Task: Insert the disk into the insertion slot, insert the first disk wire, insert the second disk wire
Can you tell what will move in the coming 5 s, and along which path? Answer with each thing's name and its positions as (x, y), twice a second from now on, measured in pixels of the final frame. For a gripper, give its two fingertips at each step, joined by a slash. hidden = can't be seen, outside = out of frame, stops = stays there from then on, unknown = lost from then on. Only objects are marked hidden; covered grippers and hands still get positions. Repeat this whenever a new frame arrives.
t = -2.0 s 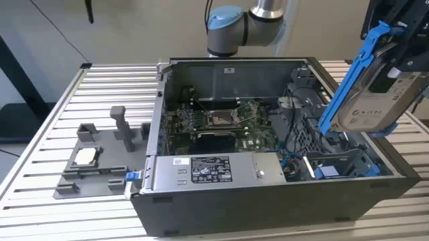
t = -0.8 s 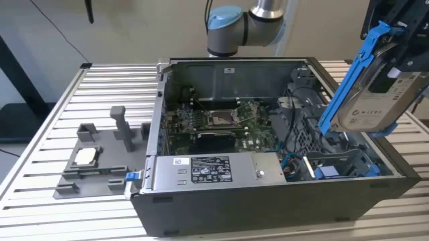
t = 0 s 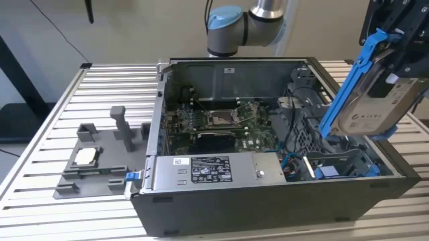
hard disk in blue caddy: (383, 90) (380, 95) (376, 100) (373, 105) (370, 110) (367, 114) (365, 118) (363, 120) (362, 123) (360, 126) (358, 129)
gripper: (367, 83)/(377, 93) (365, 87)/(375, 97) (362, 92)/(371, 102) (359, 97)/(369, 107) (358, 101)/(367, 111) (355, 105)/(364, 115) (353, 109)/(362, 119) (352, 112)/(360, 122) (350, 114)/(358, 124) (348, 117)/(357, 127) (347, 119)/(355, 129)

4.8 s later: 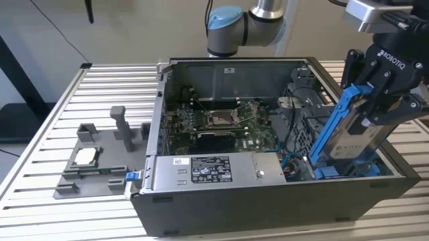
hard disk in blue caddy: (359, 128) (356, 131) (354, 133) (352, 136) (350, 139) (344, 148) (338, 159) (332, 170) (326, 181) stops
gripper: (348, 119)/(356, 129) (346, 121)/(354, 130) (344, 123)/(352, 133) (341, 126)/(349, 136) (339, 130)/(346, 140) (338, 131)/(345, 141) (338, 131)/(345, 142) (337, 129)/(347, 143) (341, 122)/(351, 136) (342, 117)/(352, 131) (342, 112)/(351, 126)

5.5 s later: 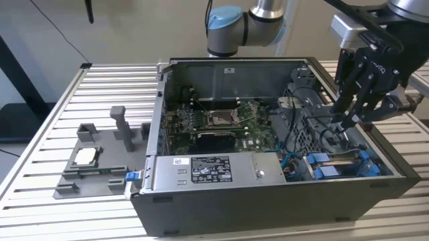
gripper: (339, 110)/(348, 123) (339, 111)/(347, 124) (339, 111)/(347, 123) (337, 110)/(346, 123) (338, 109)/(346, 122) (338, 109)/(346, 122) (338, 110)/(346, 122) (340, 114)/(343, 118) (340, 114)/(343, 118) (340, 114)/(343, 118) (343, 118)/(345, 122)

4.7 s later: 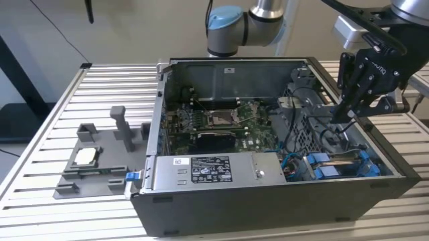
gripper: (340, 114)/(343, 118) (344, 120)/(347, 124) (344, 122)/(347, 126) (345, 124)/(348, 128) (347, 127)/(349, 131) (348, 130)/(351, 134) (349, 133)/(352, 137) (350, 137)/(353, 141) (350, 141)/(353, 145) (351, 143)/(353, 147) (351, 145)/(354, 149)

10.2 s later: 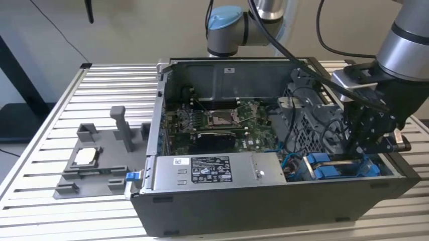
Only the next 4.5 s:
gripper: (350, 147)/(353, 151) (349, 145)/(354, 152) (353, 140)/(358, 148) (356, 136)/(362, 143) (360, 131)/(366, 138) (365, 125)/(371, 132) (365, 124)/(372, 131) (371, 124)/(377, 131) (377, 124)/(384, 131) (378, 124)/(384, 131)

